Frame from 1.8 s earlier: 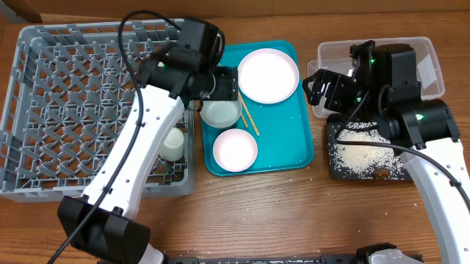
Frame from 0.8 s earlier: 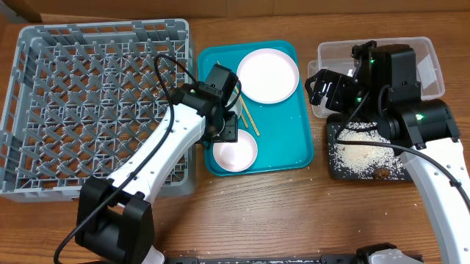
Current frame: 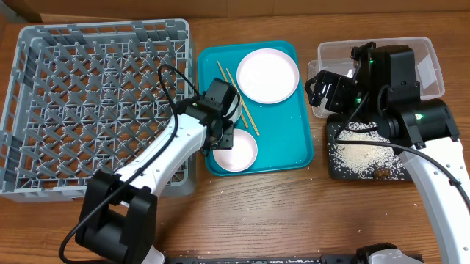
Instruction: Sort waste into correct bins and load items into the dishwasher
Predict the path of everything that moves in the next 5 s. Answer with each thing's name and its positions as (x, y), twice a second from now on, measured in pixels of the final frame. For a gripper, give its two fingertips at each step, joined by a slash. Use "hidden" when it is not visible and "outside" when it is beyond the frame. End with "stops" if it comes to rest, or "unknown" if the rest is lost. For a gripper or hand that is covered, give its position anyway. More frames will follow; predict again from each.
small pink bowl: (235, 150) (235, 150) (207, 104) (179, 58) (151, 12) (144, 33) (146, 45) (158, 48) (164, 58) (171, 69) (172, 71)
robot's left gripper: (208, 141)/(225, 141) (212, 144)/(219, 144) (216, 148)/(216, 148) (210, 97)/(210, 97) (140, 18)/(140, 18) (139, 36)/(139, 36) (134, 39)/(134, 39) (148, 35)/(156, 39) (168, 32)/(181, 40) (185, 42)/(199, 55) (215, 71)/(234, 90)

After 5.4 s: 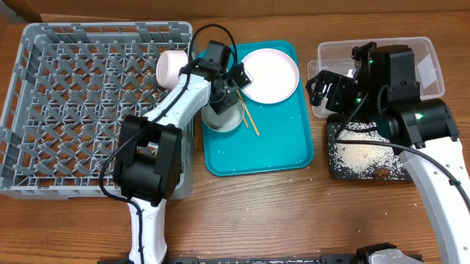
grey bowl: (222, 112) (234, 106) (169, 89) (120, 79) (132, 87) (131, 76) (126, 54) (121, 45) (119, 46) (116, 47) (122, 55)
robot's left gripper: (220, 93)/(228, 103) (222, 91)/(222, 91) (150, 54)/(150, 54) (107, 84)/(108, 84) (122, 90)/(122, 90) (112, 88)/(112, 88) (120, 38)/(120, 38) (97, 40)/(97, 40) (96, 47)/(96, 47) (97, 50)/(102, 51) (123, 50)/(132, 52)
robot's right gripper: (306, 87)/(342, 96) (306, 85)/(341, 94) (306, 80)/(341, 89) (306, 77)/(341, 86) (307, 77)/(342, 85) (307, 81)/(342, 90) stops

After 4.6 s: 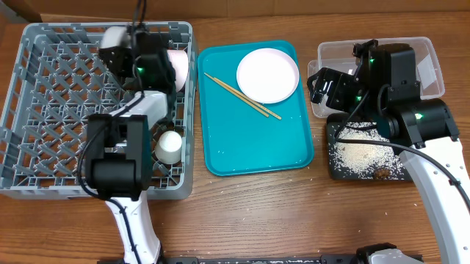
grey bowl: (115, 48) (123, 57) (131, 63) (136, 64) stops
pink plate: (268, 76) (268, 76) (268, 76) (268, 76) (268, 76) (268, 76) (268, 76) (251, 75) (198, 76) (128, 93) (127, 101)
robot's left gripper: (103, 53)/(110, 54) (120, 51)/(131, 53) (117, 50)/(135, 54) (132, 40)/(157, 43) (209, 39)/(234, 45) (230, 69)/(250, 67) (239, 72)/(242, 72) (236, 61)/(236, 61) (157, 65)/(157, 65) (88, 64)/(88, 64) (103, 75)/(103, 75)

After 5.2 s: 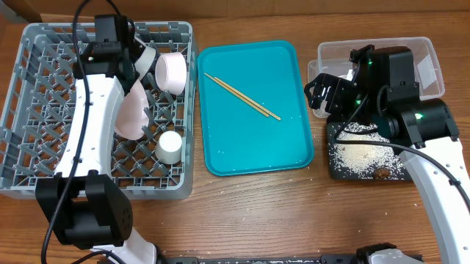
robot's left gripper: (98, 68)/(117, 80) (123, 29)/(164, 40) (228, 53)/(263, 55) (239, 88)/(270, 85) (246, 93)/(270, 85) (237, 92)/(261, 78) (238, 97)/(260, 83) (224, 119)/(247, 111) (222, 105)/(243, 101) (231, 89)/(251, 82) (233, 94)/(251, 87)

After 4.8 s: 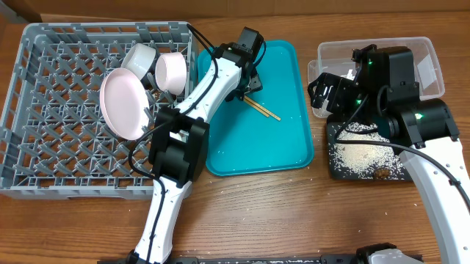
wooden chopstick: (248, 98) (248, 98) (248, 98) (247, 98) (246, 98) (220, 100) (175, 104) (140, 107) hidden hidden (156, 123)
wooden chopstick: (236, 95) (236, 95) (236, 95) (226, 100) (213, 108) (208, 111) stops
robot's left gripper: (233, 93)/(252, 86) (235, 90)/(253, 84) (238, 91)/(257, 85) (238, 96)/(254, 91) (244, 98)/(245, 98) (225, 61)/(225, 61) (151, 83)/(151, 83) (143, 101)/(148, 102) (153, 101)/(167, 100) (212, 87)/(229, 88) (209, 98)/(224, 97)

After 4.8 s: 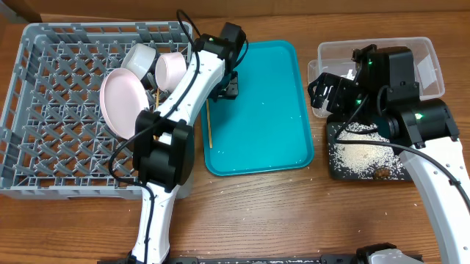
wooden chopstick: (208, 111) (208, 111) (208, 111) (208, 111) (208, 111) (208, 111) (208, 111) (209, 111) (201, 107) (191, 101) (181, 96)
robot's left gripper: (209, 95)/(224, 95) (210, 103)/(224, 102) (207, 103)/(221, 103) (207, 102)/(220, 102) (206, 101)/(220, 101) (205, 102)/(220, 102) (206, 107)/(226, 106) (208, 106)/(231, 104) (211, 102)/(232, 100) (221, 100)/(221, 100) (197, 78)/(197, 78)

